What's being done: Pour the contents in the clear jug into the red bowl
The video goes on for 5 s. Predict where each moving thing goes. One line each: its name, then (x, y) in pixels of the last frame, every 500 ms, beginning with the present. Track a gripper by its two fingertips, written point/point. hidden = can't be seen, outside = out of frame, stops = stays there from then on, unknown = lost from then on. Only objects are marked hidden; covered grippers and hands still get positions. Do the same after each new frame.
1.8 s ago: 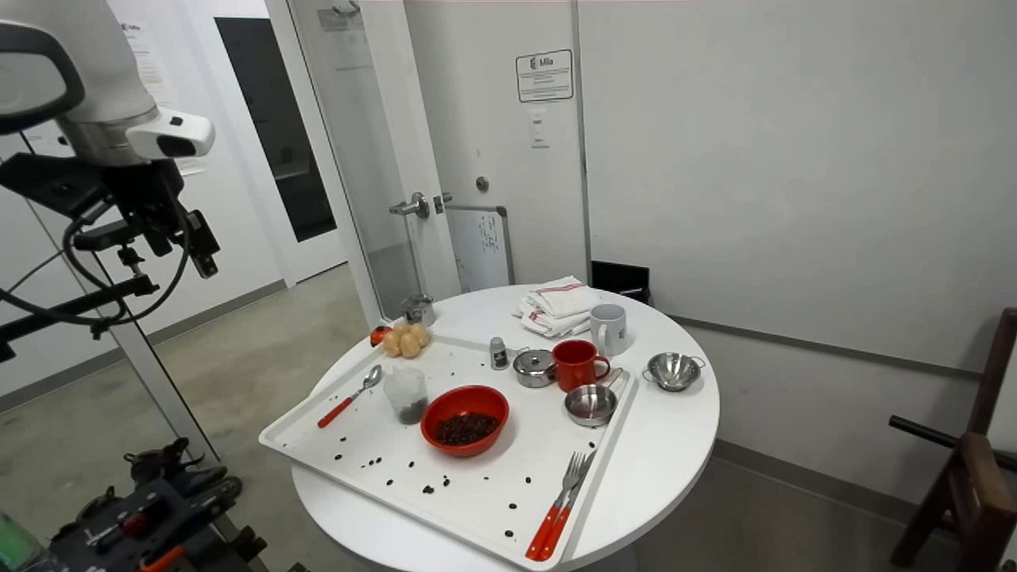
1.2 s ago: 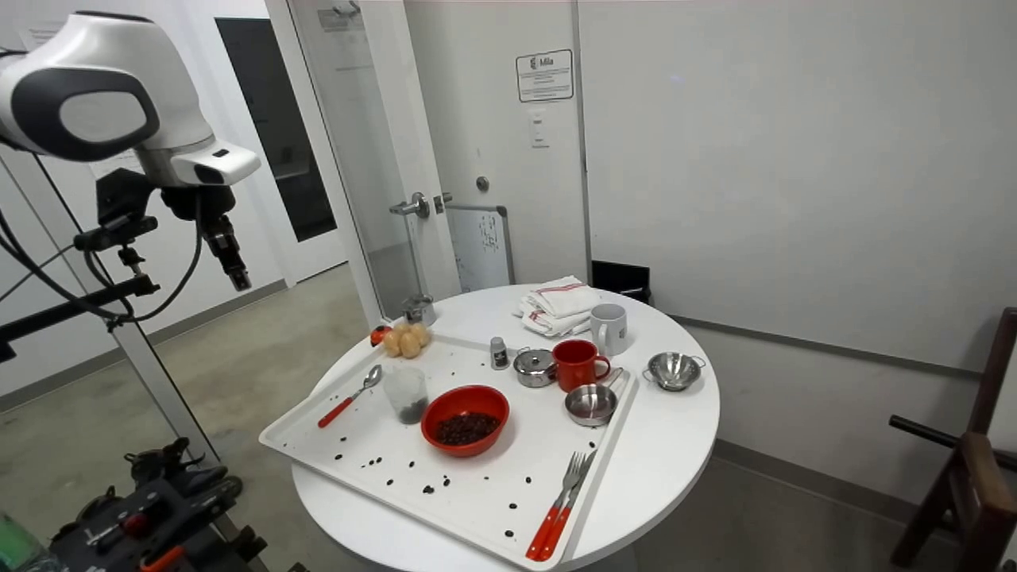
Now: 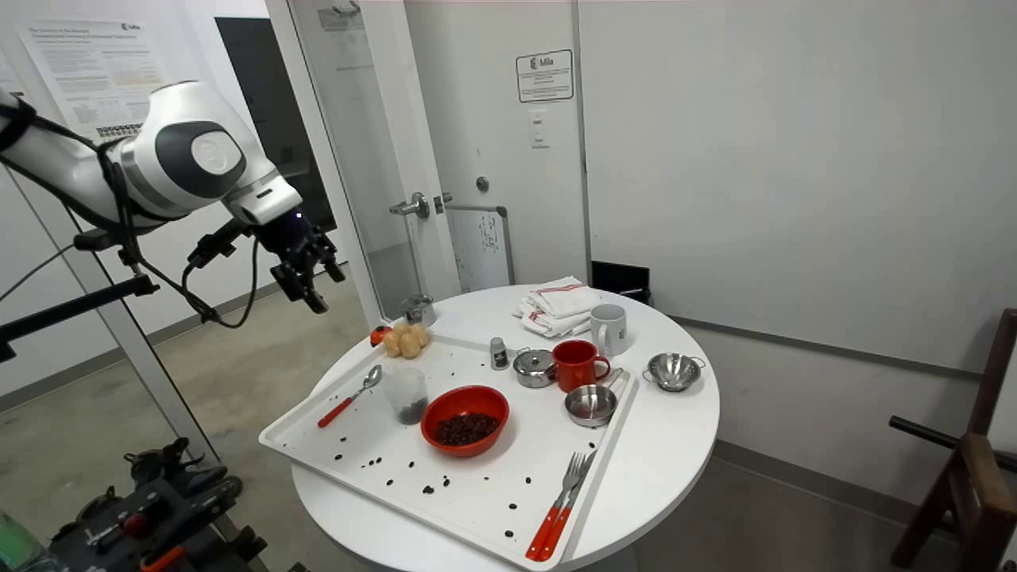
gripper: (326, 309)/(342, 280) (322, 320)/(355, 291) (312, 349)/(353, 328) (316, 359)/(360, 339) (330, 359)/(375, 338) (335, 364)/(375, 342) (341, 366)/(380, 345) (355, 373)/(395, 353) (368, 372)/(407, 354) (376, 378)/(413, 364) (389, 380)/(410, 372)

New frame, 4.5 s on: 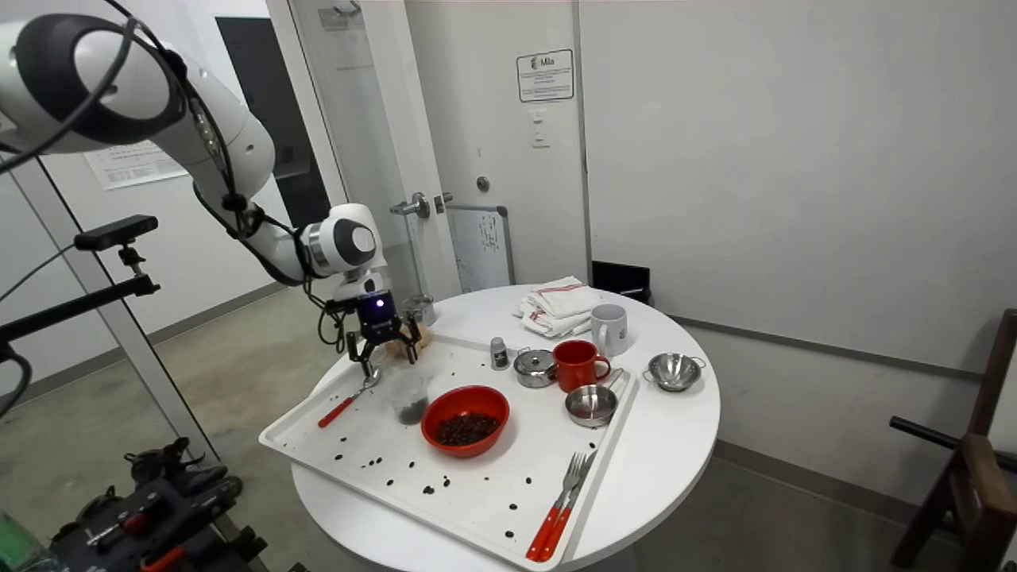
clear plastic jug: (407, 396) (408, 395) (408, 394) (406, 382) (404, 370) (406, 377) (399, 383) (405, 381) stops
gripper: (375, 378)/(413, 363) (388, 381)/(410, 372) (394, 377)/(404, 373) (388, 360)/(399, 356) (389, 354)/(401, 350) (388, 360)/(399, 355) (379, 365)/(390, 361) (385, 360)/(397, 358) (396, 354)/(407, 352) stops

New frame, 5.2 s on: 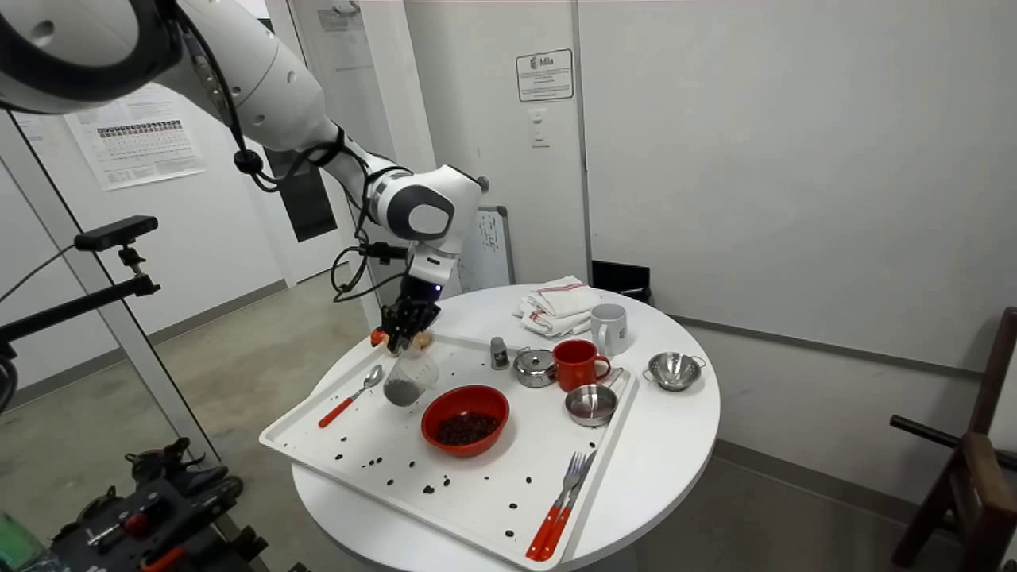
clear plastic jug: (410, 377) (411, 353) (421, 342) (406, 337) (391, 332) (380, 327) (376, 323) (378, 326) (384, 334) (379, 344) (381, 345)
gripper: (393, 354)/(403, 352) (397, 330)/(407, 329) (413, 314)/(424, 314) (398, 307)/(407, 308) (386, 302)/(393, 302) (380, 297)/(386, 297) (378, 290)/(382, 290) (381, 296)/(384, 296) (389, 306)/(391, 305) (386, 313)/(389, 313) (384, 313)/(386, 313)

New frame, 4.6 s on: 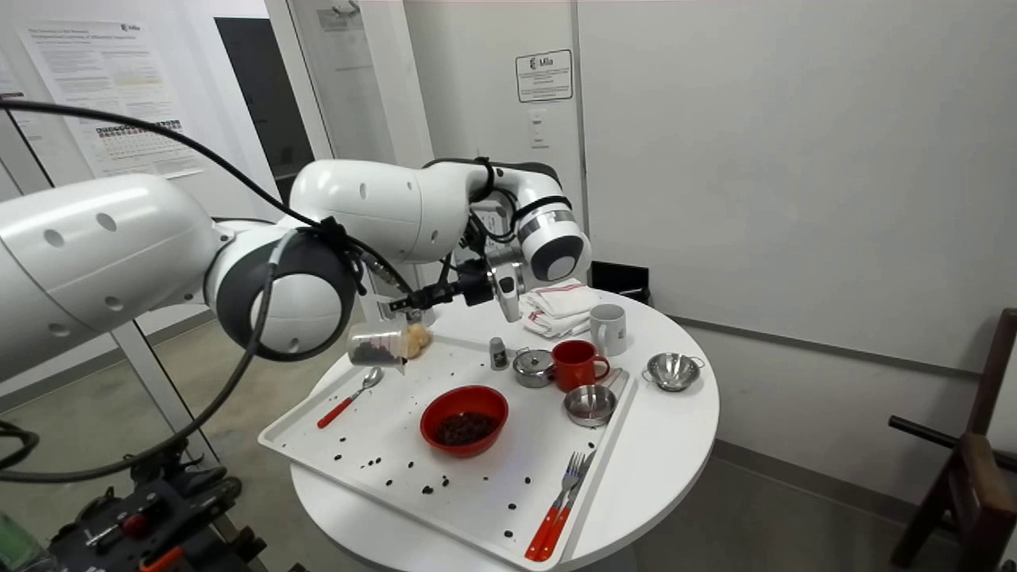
clear plastic jug: (378, 346) (382, 344) (386, 342) (395, 341) (426, 347) (437, 340) (432, 332) (446, 329) (456, 340) (453, 351) (450, 361)
gripper: (385, 313)/(387, 313) (383, 312)/(384, 312) (379, 306)/(380, 306) (400, 316)/(404, 316) (427, 327)/(433, 327) (432, 316)/(440, 317) (414, 312)/(424, 314) (441, 309)/(451, 308) (454, 322)/(464, 321) (451, 334)/(461, 334) (449, 344)/(460, 344)

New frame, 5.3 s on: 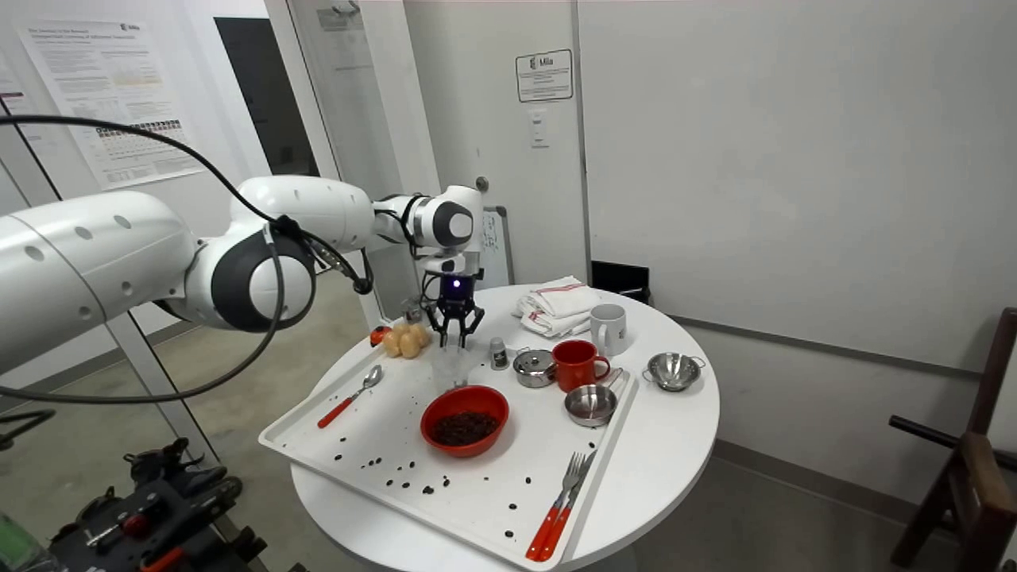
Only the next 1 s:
gripper: (447, 351)/(460, 352) (436, 348)/(470, 350) (434, 329)/(472, 333)

